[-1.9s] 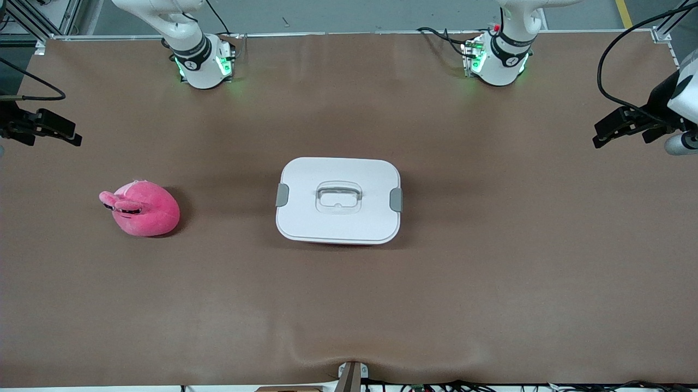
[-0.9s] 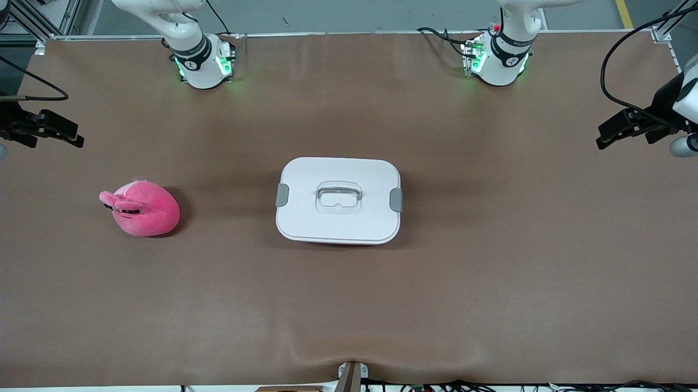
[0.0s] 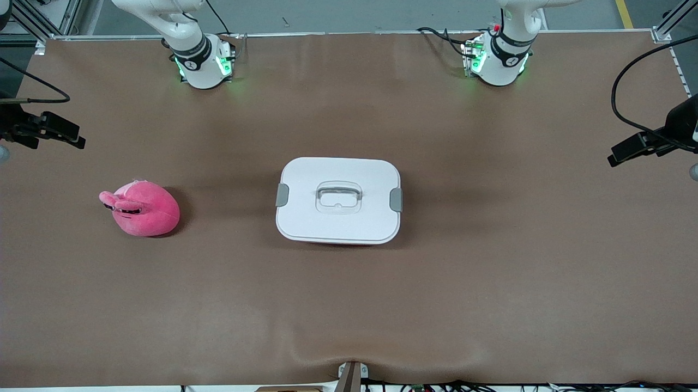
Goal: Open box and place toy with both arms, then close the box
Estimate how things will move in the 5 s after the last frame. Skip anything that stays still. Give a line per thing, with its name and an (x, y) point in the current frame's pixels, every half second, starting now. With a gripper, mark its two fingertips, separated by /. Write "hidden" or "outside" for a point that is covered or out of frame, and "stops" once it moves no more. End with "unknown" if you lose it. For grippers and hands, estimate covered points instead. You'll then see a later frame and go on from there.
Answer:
robot's left gripper: (612, 163)/(655, 153) (586, 181)/(621, 161) (563, 190)/(595, 168) (526, 209)/(552, 182) (495, 222)/(515, 192) (457, 232)/(470, 199) (421, 229)/(430, 195) (391, 216)/(397, 182) (369, 211)/(373, 179) (351, 209)/(352, 178) (342, 205)/(342, 176)
robot's right gripper: (39, 145)/(82, 145) (45, 151)/(87, 151) (54, 163)/(95, 163) (72, 181)/(111, 177) (93, 204)/(127, 190) (107, 220)/(136, 199) (115, 225)/(140, 201) (124, 221)/(146, 196) (124, 220)/(142, 192) (126, 216)/(137, 198) (131, 210)/(133, 207)

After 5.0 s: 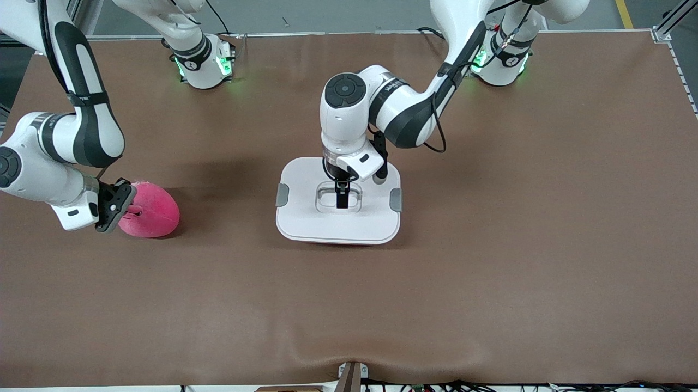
pink plush toy: (145, 209) (141, 223) (146, 218) (151, 213) (157, 208) (167, 203) (167, 203) (167, 203) (167, 203) (167, 203) (177, 200)
white lid with handle: (338, 200) (338, 200) (338, 200) (338, 200) (338, 200) (338, 200) (338, 201) (339, 201) (339, 201) (340, 198) (357, 201)
robot's left gripper: (341, 205)/(341, 176) (341, 207)/(340, 178) (339, 209)/(339, 186) (338, 207)/(338, 190) (336, 204)/(336, 189) (339, 202)/(339, 192) (339, 199)/(339, 194) (339, 197)/(339, 195) (339, 197)/(339, 195) (339, 194)/(339, 192) (356, 196)/(356, 194)
robot's right gripper: (131, 210)/(133, 207) (122, 217)/(124, 214) (118, 218)/(120, 215) (124, 213)/(127, 209) (138, 203)/(142, 201) (150, 198)/(153, 195) (150, 198)/(153, 195) (150, 198)/(153, 195) (150, 198)/(153, 195) (150, 197)/(153, 195) (157, 194)/(160, 192)

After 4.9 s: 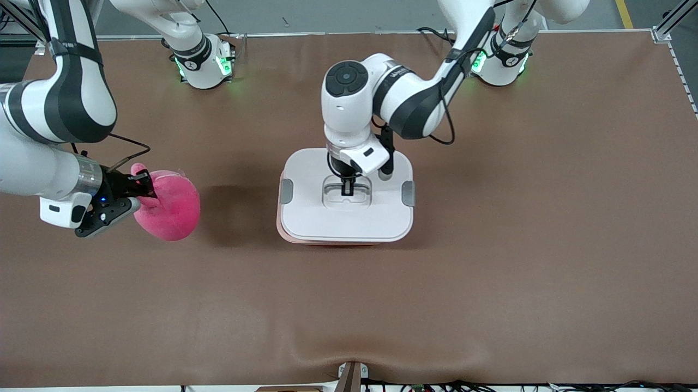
pink plush toy: (166, 204) (215, 187) (278, 180) (302, 181) (310, 184) (315, 189) (317, 193) (313, 206) (315, 210) (327, 210) (337, 209)
white lid with handle: (347, 195) (393, 224) (433, 238) (463, 236) (487, 232) stops
robot's left gripper: (348, 192)/(348, 190) (394, 221)/(394, 219) (434, 236)/(434, 233) (467, 234)/(466, 232) (490, 230)/(490, 228) stops
robot's right gripper: (151, 197)/(154, 195) (197, 179)/(201, 178) (265, 174)/(269, 173) (289, 177)/(293, 177) (299, 181)/(303, 181) (304, 187)/(308, 188) (306, 199)/(309, 200) (300, 212)/(304, 213) (300, 217)/(303, 217) (331, 211)/(335, 211) (356, 211)/(359, 211)

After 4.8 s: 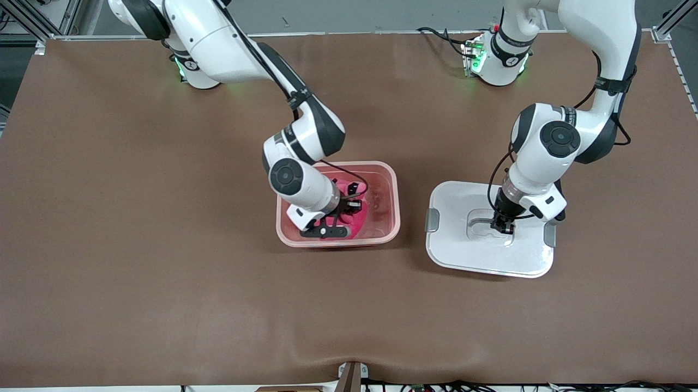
white lid with handle: (491, 229) (492, 229) (494, 230) (494, 230) (494, 230) (494, 230) (495, 232) (489, 230) (482, 227) (463, 222) (441, 215)
robot's left gripper: (494, 228)/(494, 225) (497, 228)/(497, 226) (497, 229)/(497, 226) (497, 229)/(497, 226) (497, 229)/(497, 226) (497, 229)/(497, 226) (498, 230)/(498, 228) (503, 230)/(503, 228) (488, 224)/(488, 222) (469, 219)/(468, 217) (446, 212)/(446, 209)
robot's right gripper: (347, 212)/(350, 212) (366, 211)/(369, 211) (360, 212)/(376, 211) (349, 215)/(377, 211) (355, 221)/(385, 216) (349, 217)/(383, 211) (257, 226)/(292, 220) (146, 222)/(180, 213) (68, 191)/(110, 186) (23, 168)/(68, 166) (35, 154)/(77, 154)

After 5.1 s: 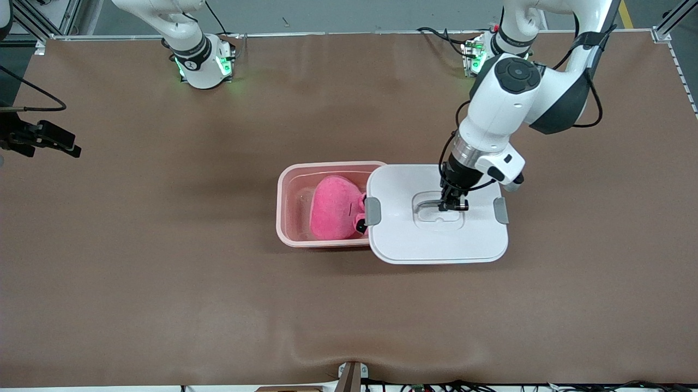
white lid with handle: (436, 213) (415, 213) (395, 210) (378, 210) (361, 210) (345, 210) (339, 209) stops
robot's left gripper: (442, 210)/(442, 208) (417, 209)/(417, 207) (396, 207)/(396, 205) (378, 206)/(378, 203) (357, 204)/(356, 202) (347, 203)/(347, 201) (340, 204)/(340, 201) stops
robot's right gripper: (35, 153)/(78, 153) (32, 153)/(75, 153) (16, 151)/(61, 152) (20, 153)/(64, 154) (20, 154)/(64, 155) (23, 155)/(67, 156) (23, 156)/(67, 156) (30, 161)/(74, 161) (28, 161)/(72, 161) (29, 162)/(73, 162) (34, 160)/(76, 163)

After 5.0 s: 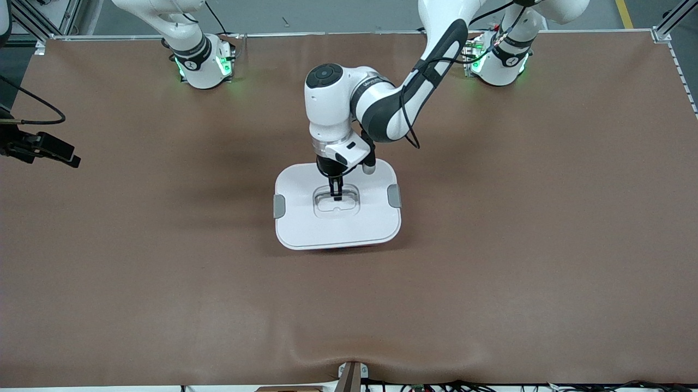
robot's left gripper: (337, 199)/(337, 197) (337, 199)/(337, 197) (337, 199)/(337, 197) (337, 198)/(337, 196) (337, 197)/(337, 195) (335, 199)/(336, 191) (343, 199)/(343, 173) (384, 205)/(385, 173) (430, 230)/(436, 196) (465, 246)/(475, 211) (500, 256)/(512, 222)

